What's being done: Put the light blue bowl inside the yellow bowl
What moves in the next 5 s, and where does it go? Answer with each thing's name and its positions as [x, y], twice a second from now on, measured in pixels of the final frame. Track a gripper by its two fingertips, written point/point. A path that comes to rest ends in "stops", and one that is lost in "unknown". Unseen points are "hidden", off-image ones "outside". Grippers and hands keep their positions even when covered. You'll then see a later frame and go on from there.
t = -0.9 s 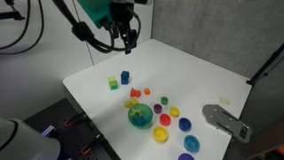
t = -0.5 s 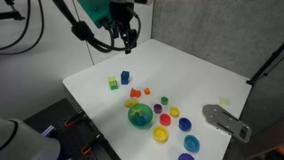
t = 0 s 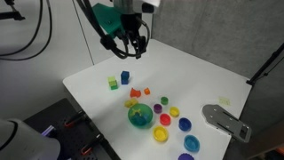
gripper: [137, 59]/[127, 46] [150, 69]/[140, 58] [161, 83]/[151, 72] [175, 101]/[163, 89] [182, 109]/[170, 98] [182, 116]/[169, 105] [188, 130]/[174, 119] [192, 143]/[178, 131] [190, 144]/[176, 132] [188, 143]/[175, 133] [185, 142]/[180, 139]

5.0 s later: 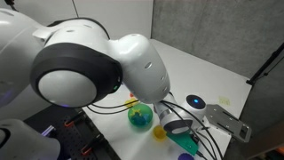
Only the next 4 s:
light blue bowl: hidden [191, 139] [181, 133] [168, 129] [161, 130] [160, 131] stops
gripper: [185, 142]/[180, 139] [187, 136]/[185, 135] [176, 130]/[174, 129] [163, 126]/[162, 125] [157, 127]/[155, 126] [156, 128]/[155, 127] [160, 131]/[153, 127] [163, 128]/[150, 120] [164, 115]/[151, 106]

